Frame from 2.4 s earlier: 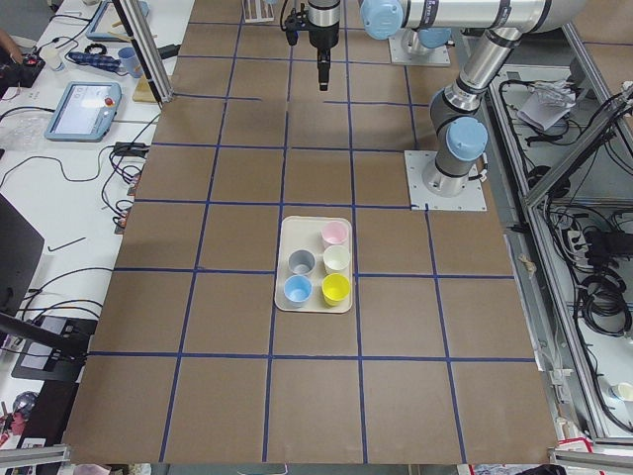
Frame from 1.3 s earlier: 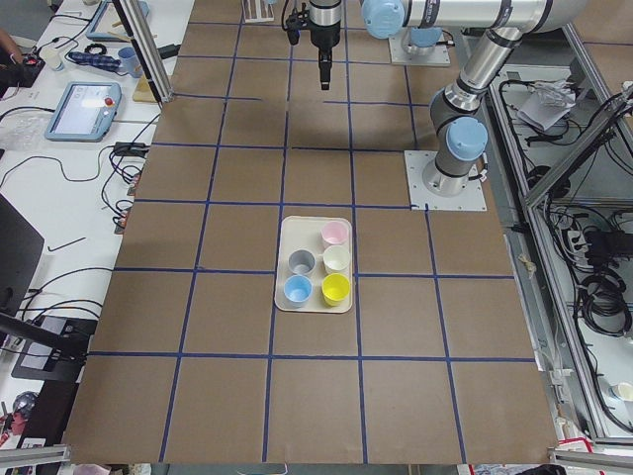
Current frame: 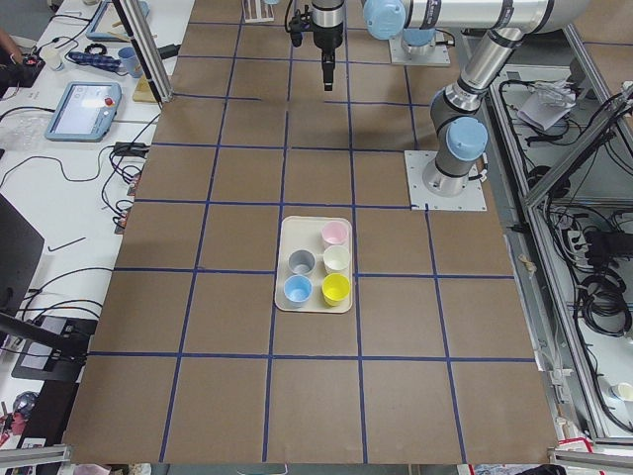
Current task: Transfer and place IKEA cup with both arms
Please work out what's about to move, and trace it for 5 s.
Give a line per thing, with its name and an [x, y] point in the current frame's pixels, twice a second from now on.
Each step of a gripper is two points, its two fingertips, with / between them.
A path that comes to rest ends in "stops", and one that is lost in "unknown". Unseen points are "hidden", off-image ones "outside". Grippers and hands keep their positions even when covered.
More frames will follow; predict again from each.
robot's left gripper: [328, 92]/[328, 71] [328, 92]/[328, 71] [327, 92]/[327, 71] [324, 77]/[323, 51] [316, 41]/[315, 9] [305, 12]/outside [301, 2]/outside [301, 2]/outside outside outside outside

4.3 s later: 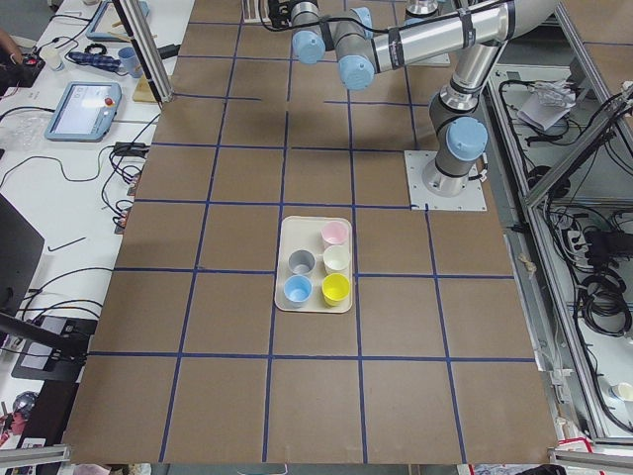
robot's right gripper: outside outside outside outside outside outside outside/[293, 4] outside/[295, 5] outside/[295, 6] outside/[294, 5] outside

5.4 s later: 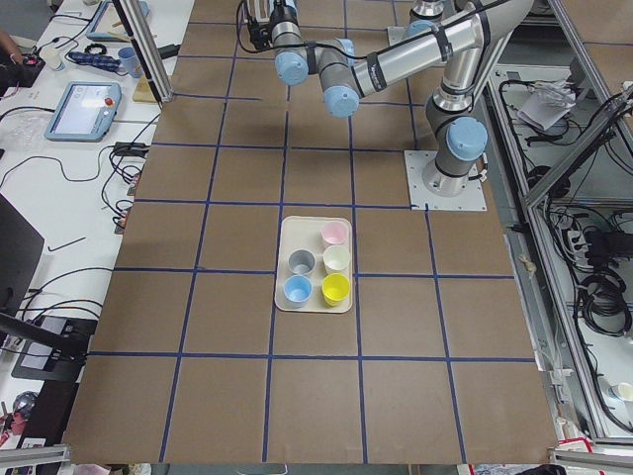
light blue cup: hidden [276, 53] [278, 104] [281, 153] [283, 191] [285, 217] [290, 226] [296, 235] [301, 234] stops
robot's left gripper: outside [264, 43]/[264, 43] [266, 96]/[266, 95] [288, 158]/[288, 157] [288, 189]/[288, 188] [291, 214]/[291, 213] [295, 229]/[295, 228] [303, 230]/[303, 230] [305, 236]/[307, 224] [300, 226]/[306, 201] [292, 169]/[296, 143]

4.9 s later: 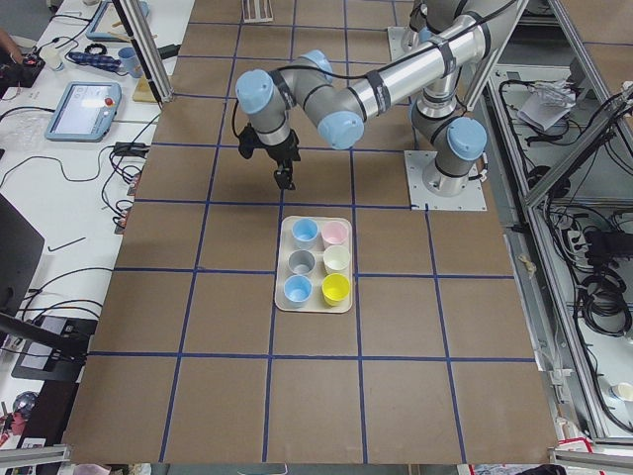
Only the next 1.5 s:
robot's left gripper: [293, 187]/[298, 161] [295, 115]/[298, 91] [311, 82]/[313, 59] [323, 82]/[325, 60]

